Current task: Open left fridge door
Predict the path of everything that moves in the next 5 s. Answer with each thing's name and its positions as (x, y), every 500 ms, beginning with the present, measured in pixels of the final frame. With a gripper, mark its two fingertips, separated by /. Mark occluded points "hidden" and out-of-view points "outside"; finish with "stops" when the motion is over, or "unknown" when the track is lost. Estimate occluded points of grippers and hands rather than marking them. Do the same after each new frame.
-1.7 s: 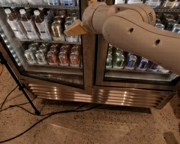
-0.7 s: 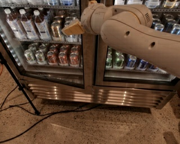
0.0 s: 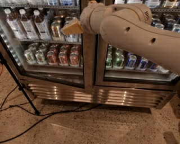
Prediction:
robot gripper with yellow fingers: (62, 31)/(90, 2) (62, 30)/(91, 2) (62, 30)/(91, 2) (61, 29)/(91, 2) (62, 27)/(91, 3) (62, 24)/(90, 3) (60, 23)/(89, 4) (58, 22)/(87, 5) (60, 23)/(89, 8) (65, 25)/(92, 12) (69, 26)/(95, 16)

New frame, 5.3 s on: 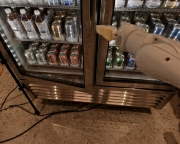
steel-framed glass fridge door: (49, 41) (49, 43) (47, 44) (45, 46) (44, 47) (44, 47) (43, 48) (42, 49) (39, 52) (36, 54) (34, 56)
robot gripper with yellow fingers: (96, 29)/(123, 24) (115, 22)/(152, 20) (114, 24)/(156, 19) (122, 23)/(146, 19) (131, 20)/(137, 19) (117, 21)/(121, 20) (97, 27)/(101, 26) (80, 33)/(83, 32) (72, 35)/(76, 34) (64, 36)/(68, 35) (57, 36)/(61, 35)

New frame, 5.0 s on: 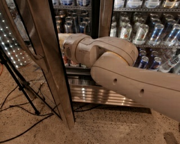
steel-framed glass fridge door: (34, 56) (31, 59) (27, 62) (25, 66) (23, 70) (20, 78) (16, 94) (13, 97) (12, 98) (10, 98) (7, 97)
robot gripper with yellow fingers: (57, 36)/(61, 35) (50, 36)/(54, 35) (38, 33)/(42, 32) (28, 26)/(31, 25) (17, 20)/(21, 18) (10, 15)/(14, 14) outside outside outside outside outside

